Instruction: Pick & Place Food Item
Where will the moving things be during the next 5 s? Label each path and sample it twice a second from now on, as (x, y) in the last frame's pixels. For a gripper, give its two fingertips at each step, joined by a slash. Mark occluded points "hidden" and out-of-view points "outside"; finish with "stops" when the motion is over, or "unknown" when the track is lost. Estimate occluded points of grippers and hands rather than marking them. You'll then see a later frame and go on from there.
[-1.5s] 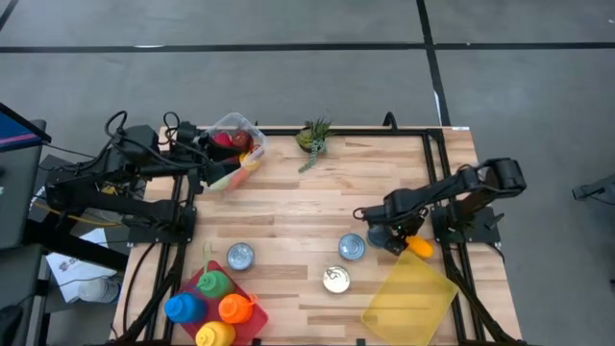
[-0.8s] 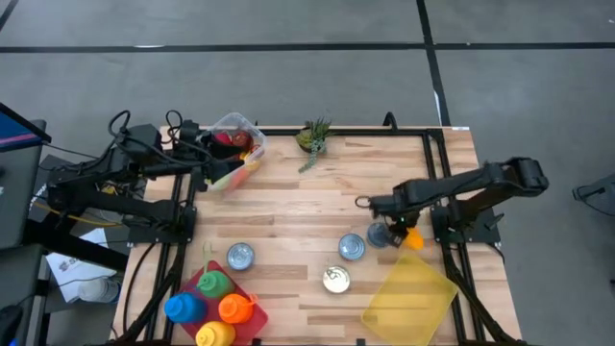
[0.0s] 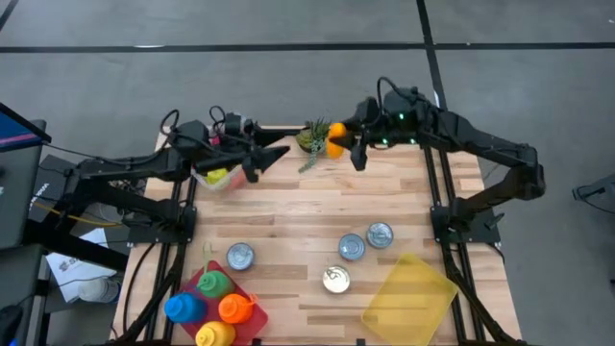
orange toy mango: (335, 140) (321, 138) (306, 135) (301, 133) (300, 131) (298, 130) (256, 126) (237, 130) (241, 151) stops
robot's left gripper: (288, 133)/(290, 147) (290, 137)/(295, 157) (291, 131)/(295, 151) (300, 132)/(306, 158) (305, 135)/(310, 149) (297, 122)/(305, 136) (238, 114)/(250, 125) (230, 132)/(241, 142) (230, 145)/(244, 154) (251, 116)/(260, 125) (219, 127)/(210, 142)
robot's right gripper: (330, 139)/(334, 129) (304, 136)/(308, 125) (300, 129)/(304, 117) (290, 142)/(292, 129) (294, 146)/(295, 132) (329, 137)/(325, 113) (388, 128)/(382, 103) (365, 137)/(359, 113) (369, 140)/(367, 120) (385, 186)/(392, 171) (383, 220)/(392, 208)

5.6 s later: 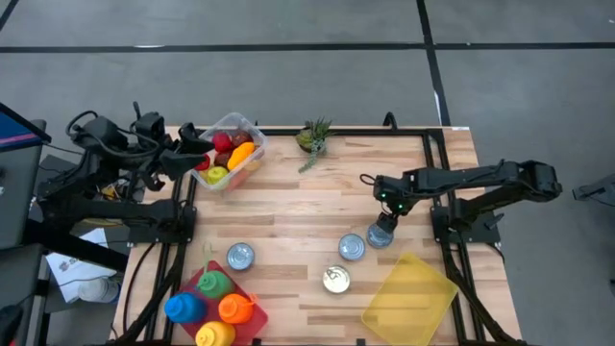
silver pull-tab can: (380, 235) (377, 236) (377, 236) (380, 227) (380, 226) (381, 226) (380, 225) (378, 224) stops
robot's left gripper: (219, 147)/(211, 158) (218, 147)/(210, 157) (218, 147)/(211, 156) (219, 148)/(211, 156) (227, 155)/(222, 163) (229, 155)/(224, 163) (230, 156)/(225, 163) (230, 156)/(225, 163) (230, 156)/(225, 164) (236, 154)/(233, 163) (273, 160)/(277, 171)
robot's right gripper: (382, 223)/(390, 211) (381, 228)/(386, 219) (384, 225)/(384, 225) (383, 215)/(383, 215) (391, 216)/(393, 214) (389, 220)/(396, 215) (392, 218)/(392, 218) (388, 215)/(388, 215) (383, 214)/(383, 214) (384, 215)/(384, 215) (385, 213)/(391, 210)

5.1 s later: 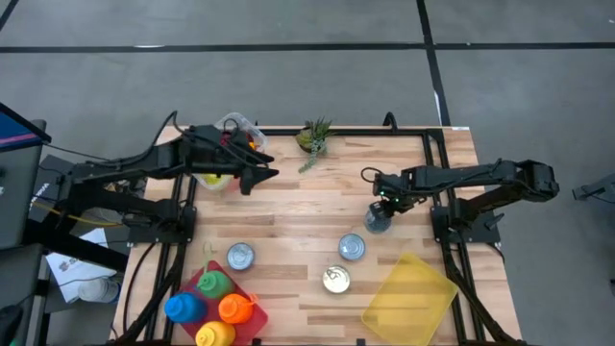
silver pull-tab can: (378, 220) (377, 220) (371, 218) (363, 215) (356, 212) (353, 214) (351, 216) (350, 218) (347, 218) (345, 219) (342, 219)
robot's left gripper: (275, 160)/(279, 172) (284, 153)/(288, 165) (316, 173)/(322, 183) (333, 191)/(339, 198) (336, 195)/(340, 203) (334, 195)/(338, 206) (334, 201)/(337, 213) (334, 205)/(335, 218) (333, 206)/(335, 218) stops
robot's right gripper: (384, 213)/(393, 209) (389, 215)/(389, 215) (385, 213)/(385, 213) (376, 208)/(376, 208) (365, 205)/(365, 205) (361, 204)/(361, 204) (359, 207)/(359, 207) (363, 213)/(363, 213) (358, 215)/(366, 212) (356, 215)/(356, 215) (350, 210)/(350, 210)

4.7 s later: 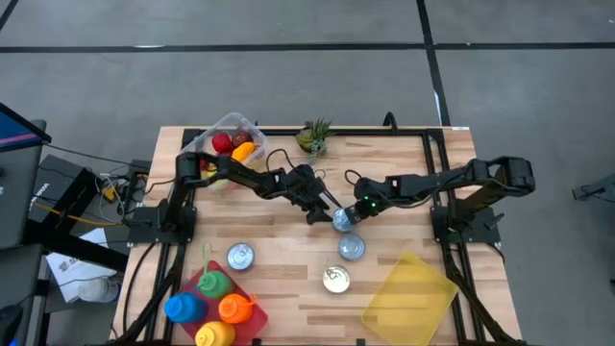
silver pull-tab can: (344, 220) (340, 219) (333, 222) (335, 230) (341, 240) (348, 250) (347, 251) (347, 250) (366, 249) (413, 279) (419, 314)
robot's left gripper: (329, 209)/(332, 220) (331, 209)/(333, 221) (341, 219)/(340, 224) (336, 212)/(334, 218) (341, 199)/(341, 207) (350, 238)/(349, 247) (349, 241)/(349, 250) (349, 239)/(349, 248) (350, 234)/(350, 243) (331, 219)/(332, 237) (310, 202)/(309, 219)
robot's right gripper: (354, 213)/(354, 213) (347, 210)/(347, 210) (343, 213)/(343, 213) (355, 200)/(356, 199) (371, 233)/(378, 220) (364, 256)/(367, 238) (366, 272)/(364, 251) (357, 259)/(357, 238) (357, 256)/(356, 247) (428, 285)/(428, 275) (427, 319)/(425, 311)

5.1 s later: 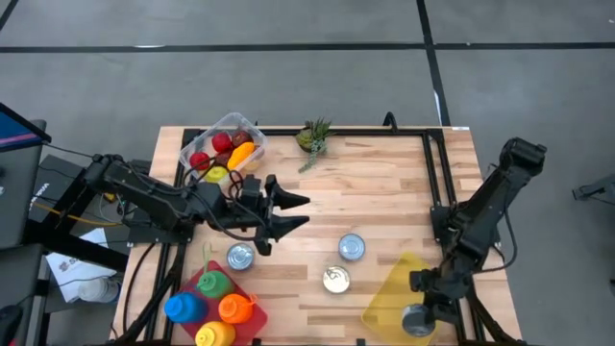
silver tin can: (352, 247) (352, 247) (352, 247) (352, 247) (352, 247) (352, 247) (352, 247) (353, 244) (363, 242) (367, 242) (369, 243)
robot's left gripper: (310, 202)/(309, 219) (311, 203)/(310, 220) (311, 203)/(310, 220) (311, 203)/(310, 220) (311, 201)/(310, 217) (300, 191)/(300, 207) (276, 180)/(275, 195) stops
robot's right gripper: (427, 323)/(424, 315) (420, 321)/(418, 313) (419, 330)/(417, 322) (418, 323)/(418, 304) (418, 291)/(420, 279) (378, 243)/(381, 235) (357, 239)/(361, 226) (358, 231)/(358, 230) (368, 228)/(368, 228) (373, 233)/(373, 233) (375, 236)/(375, 236)

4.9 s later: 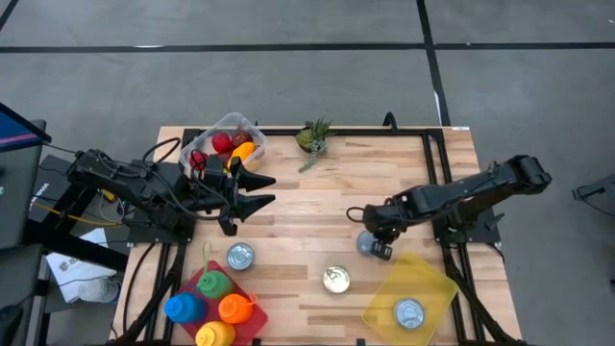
silver tin can: (369, 243) (369, 243) (367, 243) (362, 239) (359, 235) (364, 236) (380, 257) (405, 270) (415, 271) (412, 272) (409, 274)
robot's right gripper: (375, 237)/(375, 237) (383, 255)/(381, 249) (374, 263)/(371, 252) (361, 255)/(361, 252) (362, 247)/(362, 247) (366, 245)/(366, 245) (380, 256)/(380, 256) (421, 280)/(421, 280) (417, 283)/(417, 283) (413, 288)/(413, 287) (402, 311)/(400, 304)

